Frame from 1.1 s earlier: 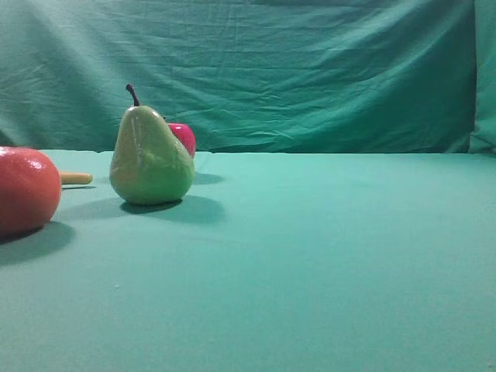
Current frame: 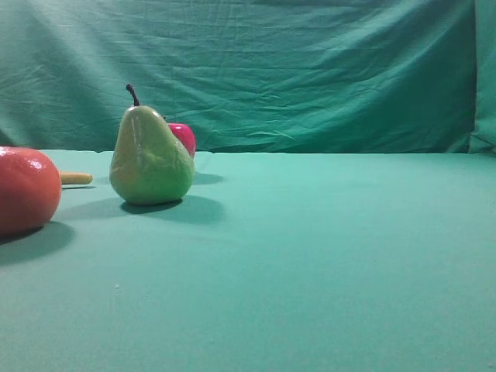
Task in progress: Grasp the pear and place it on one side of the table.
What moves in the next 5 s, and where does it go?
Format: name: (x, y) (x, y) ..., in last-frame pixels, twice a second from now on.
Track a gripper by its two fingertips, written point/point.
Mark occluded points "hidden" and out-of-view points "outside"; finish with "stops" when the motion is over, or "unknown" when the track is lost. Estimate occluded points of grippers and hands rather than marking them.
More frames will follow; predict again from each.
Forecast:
green pear: (151, 157) (151, 157) (151, 157) (151, 157) (151, 157) (151, 157) (151, 157) (177, 86) (417, 37) (490, 159) (490, 160)
black robot gripper: outside outside outside outside (164, 22)/(260, 40) (117, 107)/(213, 109) (117, 175)/(191, 165) (144, 100)/(216, 99) (385, 43)/(459, 47) (462, 171)/(494, 175) (462, 119)/(494, 125)

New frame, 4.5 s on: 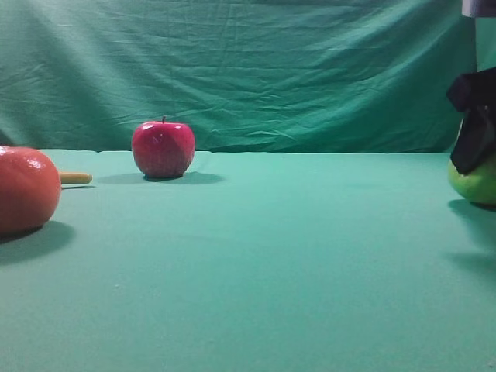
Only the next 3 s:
black robot gripper: (462, 174)/(494, 177) (462, 121)/(494, 127) (462, 89)/(494, 97) outside outside outside outside

